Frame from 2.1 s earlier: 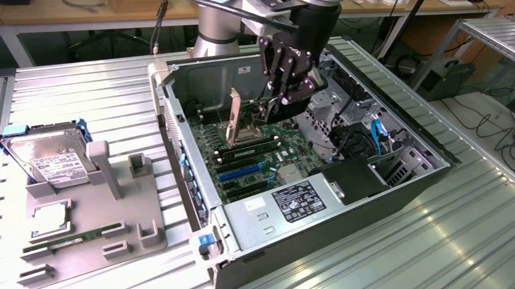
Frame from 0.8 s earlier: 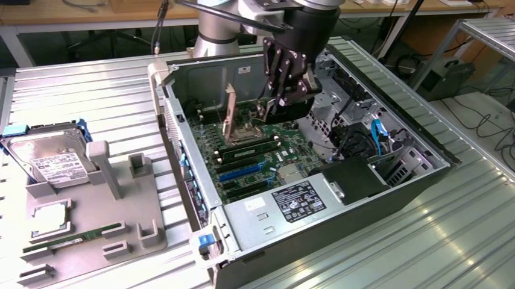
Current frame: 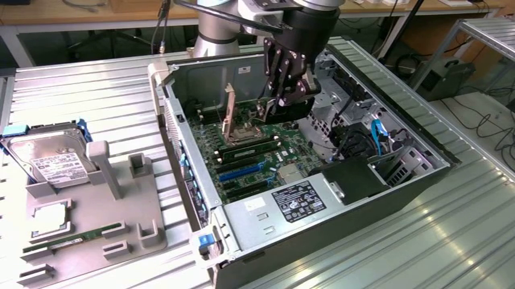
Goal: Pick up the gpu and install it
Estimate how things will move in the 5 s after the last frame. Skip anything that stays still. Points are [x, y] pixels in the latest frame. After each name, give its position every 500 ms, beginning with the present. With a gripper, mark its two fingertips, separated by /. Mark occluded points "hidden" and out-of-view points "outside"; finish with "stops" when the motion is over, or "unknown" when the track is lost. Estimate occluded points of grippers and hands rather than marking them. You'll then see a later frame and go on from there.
graphics card with metal bracket: [270, 112] [270, 112] [270, 113] [270, 116] [270, 118] [270, 120] [270, 124] [270, 128] [270, 131] [270, 135] [270, 137]
gripper: [273, 104]/[277, 110] [273, 104]/[277, 110] [273, 105]/[277, 112] [273, 108]/[277, 114] [273, 109]/[277, 116] [272, 111]/[276, 118] [272, 119]/[276, 126] [272, 120]/[276, 127] [273, 126]/[277, 133] stops

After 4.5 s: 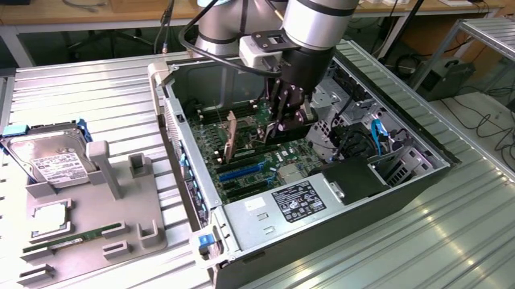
graphics card with metal bracket: [270, 135] [270, 137] [270, 139] [270, 141] [270, 143] [270, 144] stops
gripper: [273, 126]/[277, 133] [273, 127]/[277, 133] [273, 132]/[276, 138] [273, 135]/[276, 141] [273, 136]/[277, 143] stops

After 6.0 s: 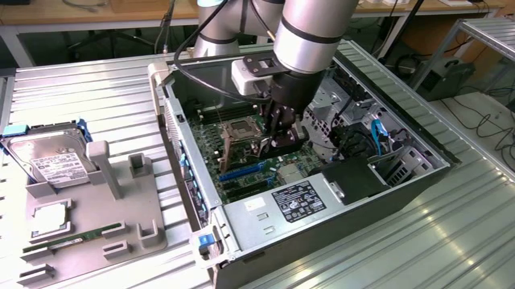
graphics card with metal bracket: [263, 147] [259, 148] [256, 148] [254, 149] [251, 150] [249, 150] [247, 151] [244, 153] [242, 154] stops
gripper: [266, 141]/[270, 148] [263, 142]/[266, 149] [261, 143]/[264, 150] [259, 144]/[262, 151] [256, 145]/[259, 152] [253, 146]/[256, 153] [250, 147]/[253, 154] [247, 148]/[251, 154] [245, 149]/[248, 155] stops

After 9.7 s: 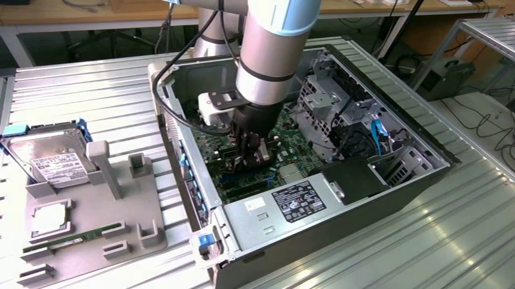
gripper: [241, 159]/[244, 166] [241, 159]/[244, 166] [240, 158]/[245, 167] [241, 156]/[245, 165] [242, 147]/[247, 157] [243, 146]/[246, 152] [250, 147]/[250, 147] [252, 146]/[252, 147] [252, 146]/[252, 147] [251, 148]/[251, 148] [246, 151]/[247, 151]

